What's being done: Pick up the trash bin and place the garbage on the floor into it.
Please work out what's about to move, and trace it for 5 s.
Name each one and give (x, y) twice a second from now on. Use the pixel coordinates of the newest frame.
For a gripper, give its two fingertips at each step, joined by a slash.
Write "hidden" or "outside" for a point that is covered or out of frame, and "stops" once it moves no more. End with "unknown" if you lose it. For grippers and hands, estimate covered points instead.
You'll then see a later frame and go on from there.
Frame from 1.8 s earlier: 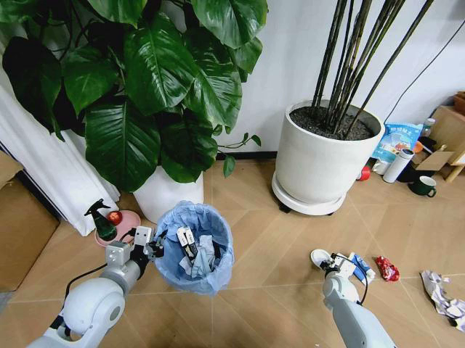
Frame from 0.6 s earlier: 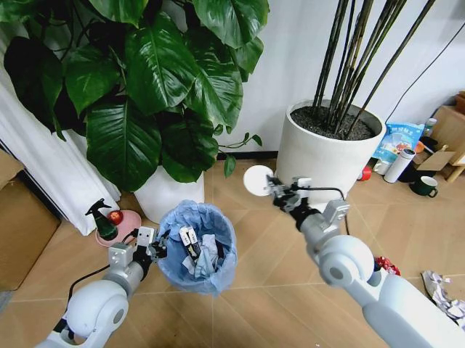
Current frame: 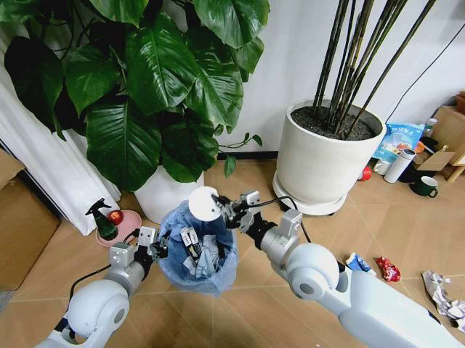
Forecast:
white paper cup: (206, 204) hidden (212, 252) (209, 251) (209, 250) (210, 250) stops
blue and white carton: (361, 268) (361, 268) (361, 268) (361, 268) hidden hidden hidden (286, 269) (261, 269) stops
crushed red can: (388, 269) (388, 269) (388, 269) (388, 269) (386, 269) (383, 269) (352, 269) (313, 269) (288, 269) stops
crumpled white paper: (445, 300) (445, 300) (445, 300) (445, 300) (444, 300) (441, 300) (409, 299) (367, 299) (339, 301) stops
robot's right gripper: (215, 196)/(214, 196) (214, 208)/(203, 213) (234, 201)/(209, 211) (284, 186)/(257, 193) (331, 208)/(300, 213) (336, 212)/(304, 214) (337, 215)/(305, 217) (334, 217)/(303, 219) (333, 224)/(306, 226) (305, 239)/(284, 248) (280, 253)/(262, 265)

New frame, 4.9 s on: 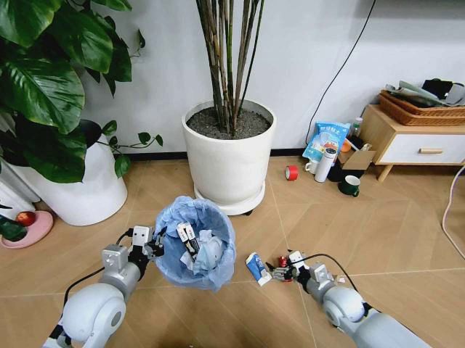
trash bin with blue liner: (195, 243) (195, 242) (194, 241) (193, 240) (193, 238) (198, 234) (210, 230) (219, 228) (219, 228) (212, 229) (207, 229)
white paper cup: (213, 248) (212, 247) (211, 246) (211, 246) (211, 243) (216, 239) (228, 236) (238, 233) hidden (230, 236) (225, 236)
blue and white carton: (259, 269) (257, 268) (256, 268) (255, 267) (264, 248) (268, 215) (244, 196) (223, 184) (219, 212) (208, 247) (202, 247)
robot's left gripper: (165, 229)/(165, 229) (164, 229)/(164, 229) (163, 228)/(163, 228) (163, 228)/(163, 228) (165, 226)/(165, 226) (168, 216)/(168, 216) (181, 210)/(181, 210) (193, 209)/(193, 209) (194, 209)/(194, 209) (183, 211)/(184, 211) (178, 213)/(178, 213)
robot's right gripper: (284, 252)/(266, 263) (270, 257)/(253, 269) (260, 263)/(244, 273) (254, 264)/(247, 268) (259, 251)/(258, 252) (279, 197)/(278, 197) (244, 162)/(243, 162) (221, 189)/(217, 191) (227, 189)/(210, 202) (262, 168)/(235, 179) (315, 203)/(288, 205)

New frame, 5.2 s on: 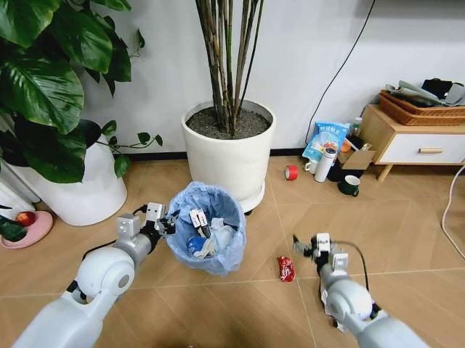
crushed red can: (286, 269) (286, 269) (286, 269) (286, 269) (286, 268) (294, 229) (294, 178) (247, 170) (221, 221) (210, 247) (209, 249)
robot's left gripper: (178, 212)/(178, 212) (180, 213)/(180, 213) (182, 213)/(182, 213) (182, 212)/(182, 212) (183, 212)/(183, 212) (182, 212)/(182, 212) (182, 215)/(182, 215) (183, 218)/(183, 218) (185, 218)/(185, 219) (184, 218)/(184, 218) (179, 218)/(179, 218)
robot's right gripper: (319, 233)/(295, 234) (294, 261)/(273, 261) (294, 265)/(273, 263) (291, 269)/(276, 267) (288, 269)/(282, 268) (291, 255)/(285, 254) (298, 174)/(290, 174) (247, 166)/(239, 169) (225, 200)/(213, 207) (235, 196)/(210, 209) (290, 177)/(263, 183)

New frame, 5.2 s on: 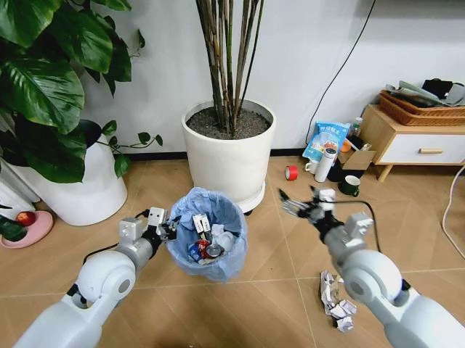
white paper cup: (225, 241) (225, 240) (226, 241) (226, 242) (227, 243) (229, 246) (231, 248) (232, 247) (232, 246) (230, 245) hidden
crushed red can: (209, 249) (209, 248) (209, 249) (210, 250) (210, 251) (210, 255) stops
crumpled white paper: (337, 301) (337, 301) (336, 300) (335, 300) (338, 291) (341, 240) (302, 187) (254, 183) (217, 202) (228, 216) (217, 245)
robot's left gripper: (179, 217)/(179, 218) (179, 216)/(179, 216) (180, 218)/(180, 218) (180, 218)/(180, 218) (180, 218)/(180, 219) (182, 220)/(182, 220) (184, 222)/(184, 222) (188, 224)/(188, 224) (186, 221)/(187, 221) stops
robot's right gripper: (312, 189)/(286, 192) (351, 254)/(325, 253) (348, 291)/(323, 286) (336, 297)/(319, 292) (328, 294)/(324, 293) (344, 235)/(343, 235) (292, 175)/(292, 175) (242, 176)/(242, 176) (215, 204)/(211, 206) (226, 204)/(210, 216) (235, 196)/(211, 214)

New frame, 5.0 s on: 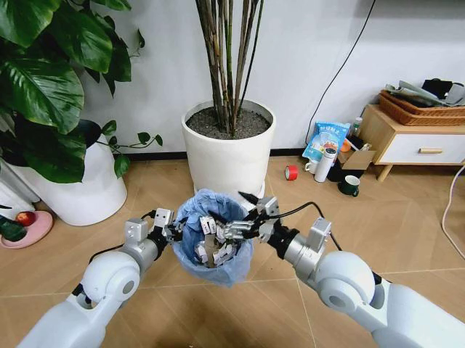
trash bin with blue liner: (213, 238) (209, 236) (204, 234) (203, 238) (201, 241) (200, 243) (199, 245) stops
crushed red can: (207, 255) (203, 254) (198, 253) (197, 257) (196, 259) (195, 261) (194, 263) stops
crumpled white paper: (217, 245) (213, 244) (209, 244) (207, 247) (206, 250) (206, 252) (205, 254) stops
robot's left gripper: (186, 219)/(186, 219) (181, 218)/(181, 218) (175, 218)/(175, 218) (175, 225)/(175, 225) (168, 228)/(168, 228) (167, 231)/(167, 231) stops
robot's right gripper: (235, 196)/(211, 214) (290, 171)/(263, 180) (338, 188)/(307, 191) (344, 200)/(310, 202) (343, 207)/(309, 209) (340, 208)/(305, 211) (337, 208)/(303, 212) (335, 209)/(301, 213) (333, 211)/(299, 214) (332, 212)/(298, 216) (331, 215)/(297, 219)

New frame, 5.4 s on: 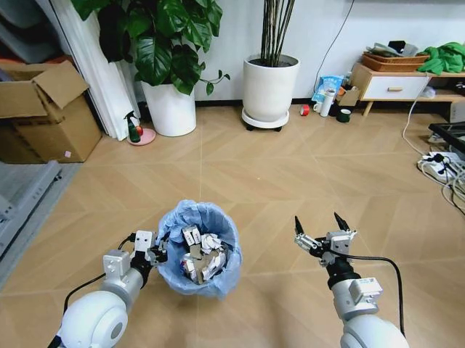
trash bin with blue liner: (200, 249) (200, 249) (200, 249) (201, 250) (202, 250) (201, 250) (191, 251) (177, 252) (163, 254) stops
crushed red can: (193, 267) (193, 267) (193, 267) (194, 267) (195, 268) (193, 268) (185, 268) (172, 269) (158, 270) stops
crumpled white paper: (204, 257) (204, 258) (205, 258) (206, 259) (206, 259) (205, 259) (196, 259) (182, 258) (168, 257) stops
robot's left gripper: (168, 234)/(168, 234) (168, 235)/(168, 235) (169, 234)/(169, 234) (170, 234)/(170, 234) (171, 235)/(171, 235) (171, 235)/(171, 235) (149, 242)/(149, 242) (128, 258)/(129, 258) (131, 257)/(131, 256) (132, 258)/(133, 258) (124, 252)/(140, 245)
robot's right gripper: (332, 214)/(298, 218) (329, 215)/(296, 219) (328, 216)/(295, 220) (328, 217)/(295, 221) (325, 220)/(292, 224) (325, 221)/(292, 225) (324, 221)/(292, 225) (325, 221)/(292, 226) (327, 220)/(294, 225) stops

